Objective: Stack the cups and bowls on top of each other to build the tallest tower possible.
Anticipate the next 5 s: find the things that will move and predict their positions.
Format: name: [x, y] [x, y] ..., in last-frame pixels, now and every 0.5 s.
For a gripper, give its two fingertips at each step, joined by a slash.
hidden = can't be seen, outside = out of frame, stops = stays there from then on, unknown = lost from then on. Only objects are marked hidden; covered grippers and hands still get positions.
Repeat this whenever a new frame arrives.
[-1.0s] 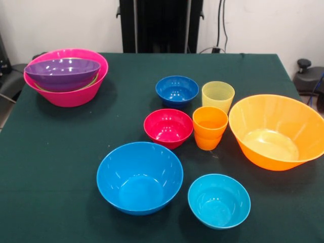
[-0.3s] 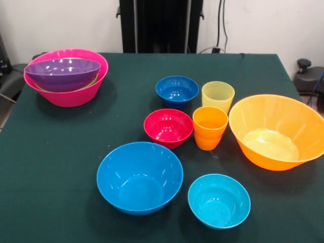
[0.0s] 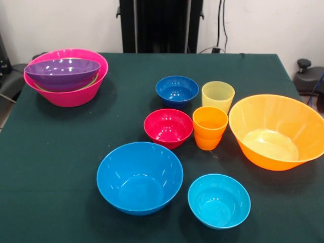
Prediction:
gripper: outside [67, 4]/[43, 12] [78, 46]/[58, 56] [91, 81]/[73, 91] [116, 87]/[100, 99] [129, 87]/[114, 100] [145, 97]/[134, 108] [147, 103]/[138, 113] [133, 105]/[123, 114] [123, 115]/[112, 121] [115, 119]/[100, 123]

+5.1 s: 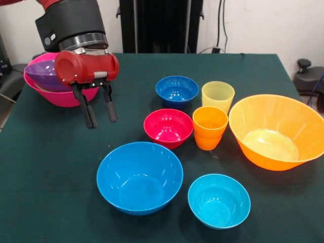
gripper: [115, 120]/[99, 124] [117, 121]/[100, 126] [121, 119]/[102, 124] [128, 117]/[111, 121] [160, 115]/[153, 123] [176, 89]/[173, 100] [158, 95]/[154, 106] [128, 111]/[120, 121] [106, 111]/[96, 121] [82, 104]/[70, 113] [77, 79]/[62, 87]

